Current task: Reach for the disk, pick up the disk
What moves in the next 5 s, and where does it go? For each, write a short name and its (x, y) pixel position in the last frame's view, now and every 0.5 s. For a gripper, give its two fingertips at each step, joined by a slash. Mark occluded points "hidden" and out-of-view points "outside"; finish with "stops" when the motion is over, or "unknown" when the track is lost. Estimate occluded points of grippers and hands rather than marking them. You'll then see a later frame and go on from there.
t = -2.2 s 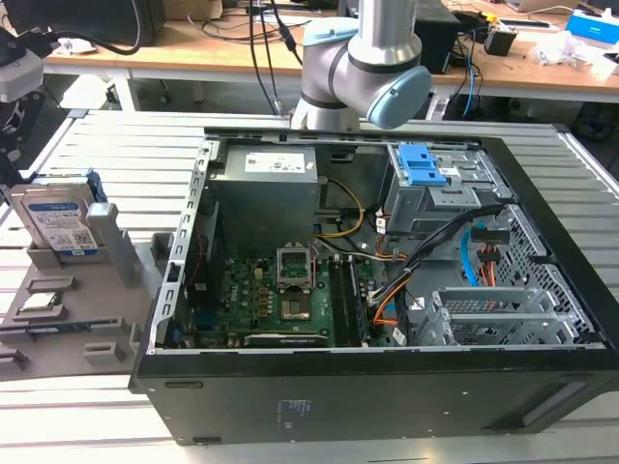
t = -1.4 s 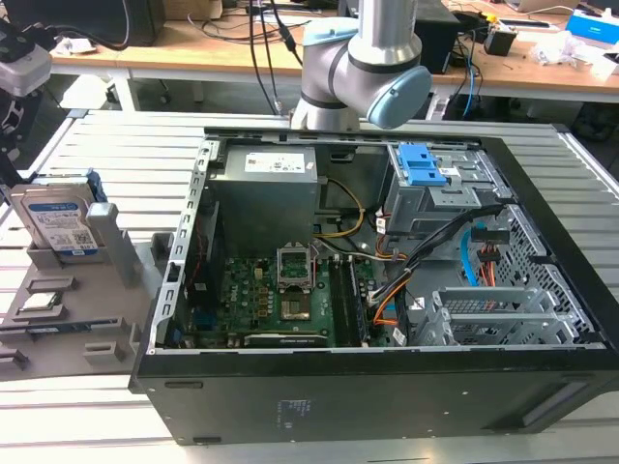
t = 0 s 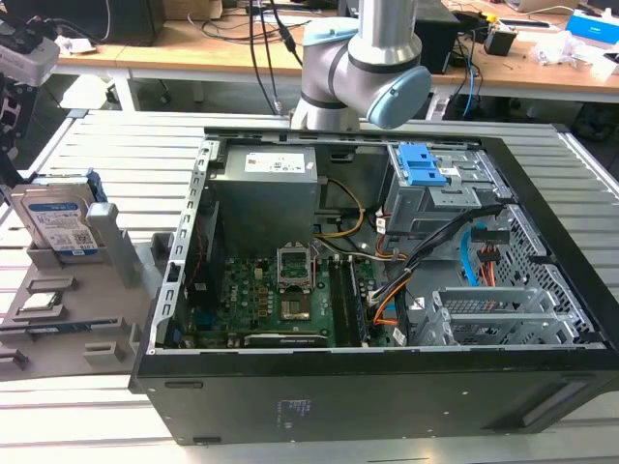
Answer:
black two-finger gripper: (3, 201)/(21, 188) (3, 201)/(21, 188) (3, 202)/(20, 188) (3, 202)/(20, 188) (3, 202)/(19, 188) (3, 202)/(19, 188) (3, 202)/(18, 188) (3, 202)/(18, 186) (3, 202)/(17, 181) (3, 203)/(18, 173) (4, 200)/(20, 168)

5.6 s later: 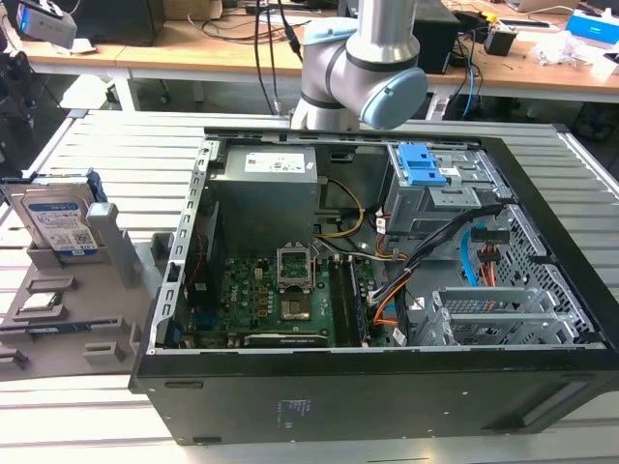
black two-finger gripper: (12, 183)/(30, 160) (10, 178)/(33, 155) (12, 177)/(36, 153) (19, 182)/(40, 157) (26, 187)/(44, 162) (29, 194)/(45, 168) (31, 201)/(46, 174) (34, 208)/(47, 180) (36, 213)/(48, 186) (37, 212)/(46, 190) (37, 211)/(44, 194)

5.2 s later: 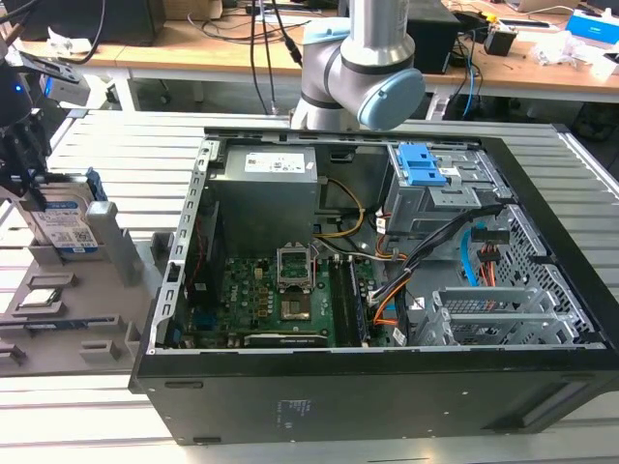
hard disk in blue caddy: (63, 218) (63, 216) (62, 215) (61, 214) (59, 209) (57, 205) (55, 199) (51, 193) (48, 186) (46, 181) (43, 175)
black two-finger gripper: (38, 211)/(44, 195) (37, 210)/(43, 194) (37, 209)/(43, 193) (36, 207)/(42, 191) (33, 202)/(39, 186) (31, 196)/(36, 181) (28, 191)/(33, 175) (23, 184)/(29, 167) (19, 177)/(25, 160) (16, 171)/(22, 155) (12, 165)/(19, 148)

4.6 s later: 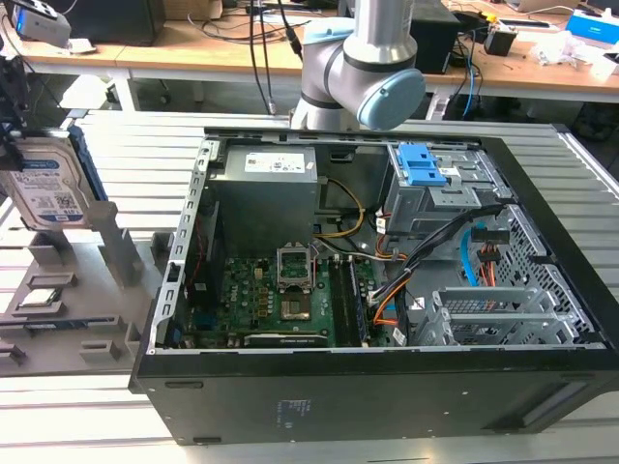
hard disk in blue caddy: (45, 180) (43, 174) (40, 168) (38, 162) (34, 153) (30, 145) (26, 136) (21, 127) (16, 116) (10, 104) (5, 91)
black two-finger gripper: (15, 170)/(21, 154) (11, 164)/(18, 147) (8, 158)/(14, 140) (5, 151)/(11, 133) (1, 141)/(6, 124) outside outside outside outside outside outside

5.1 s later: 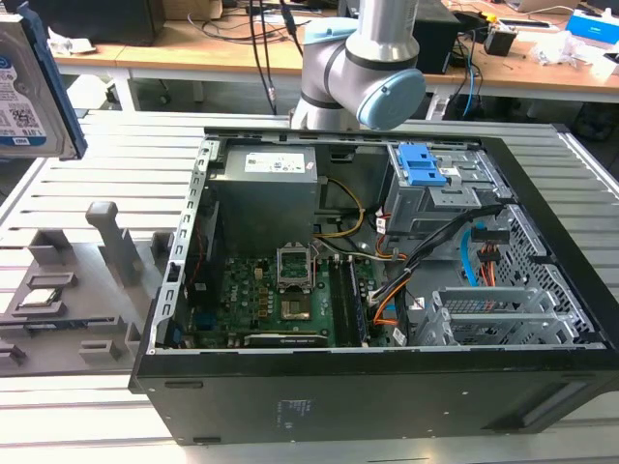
hard disk in blue caddy: (4, 88) (2, 73) (2, 66) (2, 57) (2, 46) (3, 41) (5, 36) (6, 31) (7, 25) (17, 24) (30, 23)

